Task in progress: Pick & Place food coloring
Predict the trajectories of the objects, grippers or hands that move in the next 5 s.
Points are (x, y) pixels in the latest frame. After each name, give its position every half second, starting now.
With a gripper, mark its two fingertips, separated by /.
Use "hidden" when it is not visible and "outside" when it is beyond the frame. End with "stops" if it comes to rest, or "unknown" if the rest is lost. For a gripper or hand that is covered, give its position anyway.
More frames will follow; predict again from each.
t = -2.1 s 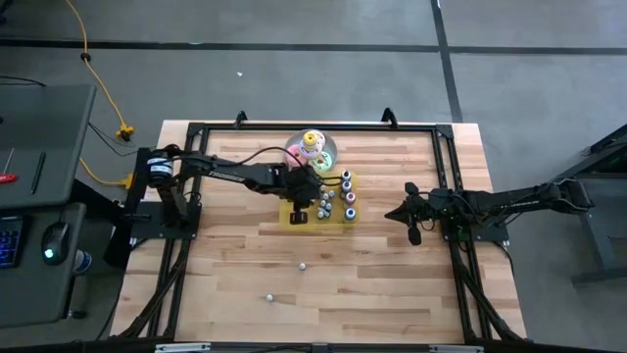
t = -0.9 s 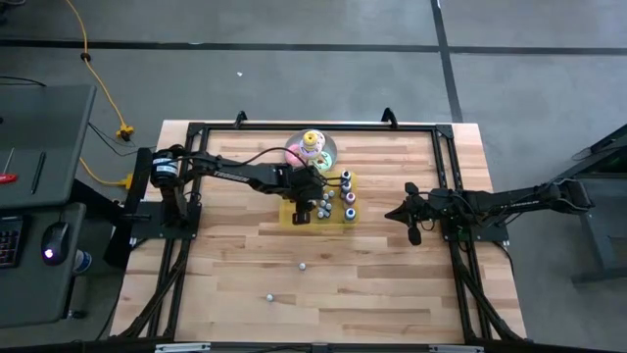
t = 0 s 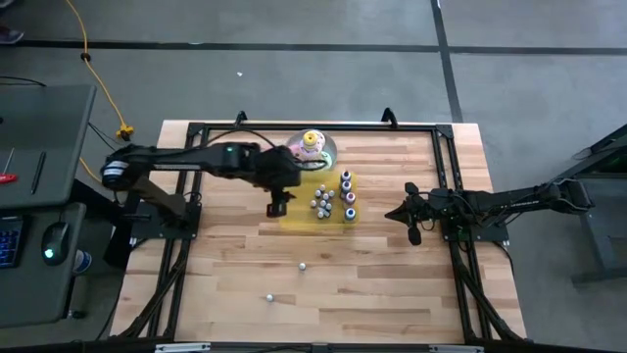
left gripper: (295, 197)/(296, 183) (273, 213)/(275, 200) (277, 239)/(282, 227) (289, 266)/(296, 254) (297, 273)/(305, 261) (298, 271)/(305, 260) (299, 271)/(306, 261) (299, 271)/(306, 262) (300, 270)/(305, 263) (299, 264)/(304, 259) (296, 249)/(300, 243)

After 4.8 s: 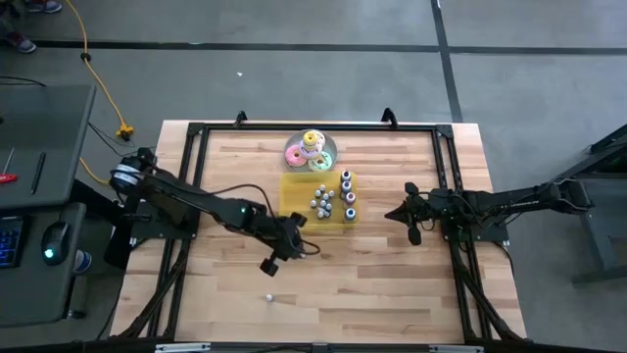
white-capped food coloring bottle: hidden hidden (284, 205) (294, 202) (300, 204) hidden hidden hidden hidden hidden hidden
left gripper: (299, 259)/(304, 253) (291, 235)/(294, 229) (286, 211)/(288, 205) (296, 207)/(298, 201) (300, 209)/(302, 202) (304, 211)/(304, 204) (308, 213)/(306, 206) (312, 214)/(309, 207) (312, 215)/(309, 206) (312, 217)/(309, 205) (288, 220)/(286, 208)

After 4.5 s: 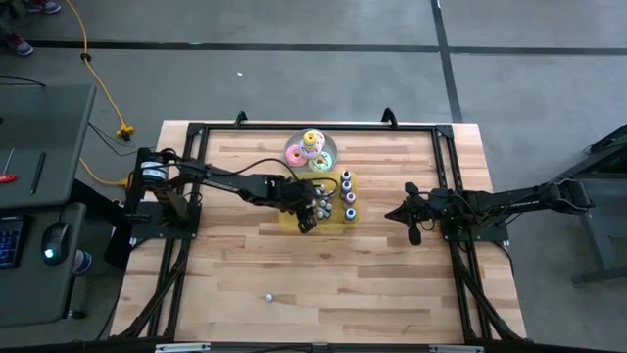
left gripper: (312, 217)/(309, 205) (288, 220)/(286, 208) (264, 223)/(264, 211) (239, 226)/(242, 215) (245, 239)/(251, 229) (252, 252)/(260, 243) (258, 267)/(269, 259) (265, 287)/(276, 279) (265, 296)/(276, 288) stops

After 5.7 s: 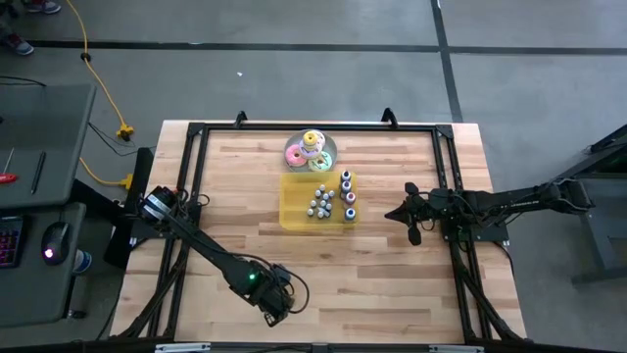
white-capped food coloring bottle: hidden hidden hidden hidden hidden (264, 201) (274, 195) (280, 191) hidden hidden hidden
left gripper: (267, 299)/(273, 294) (267, 299)/(273, 294) (264, 300)/(269, 295) (256, 262)/(261, 257) (256, 226)/(259, 220) (267, 204)/(269, 198) (278, 198)/(279, 192) (287, 194)/(288, 188) (293, 194)/(294, 187) (300, 193)/(300, 187) (304, 195)/(303, 188)

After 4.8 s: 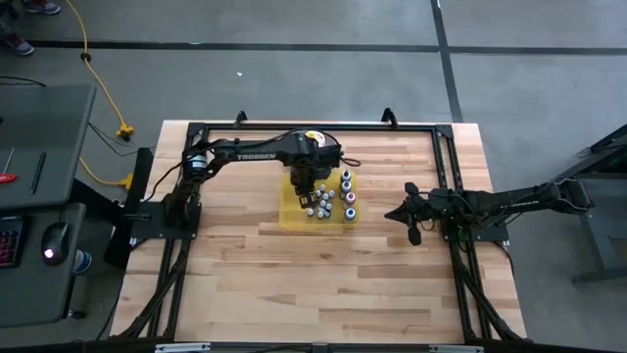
left gripper: (304, 193)/(304, 186) (304, 198)/(303, 191) (304, 202)/(302, 194) (304, 199)/(302, 189) (305, 197)/(302, 185) (292, 194)/(292, 180) (275, 203)/(276, 190) (263, 202)/(264, 197) (254, 207)/(255, 204) (248, 206)/(248, 203) (247, 196)/(247, 193)

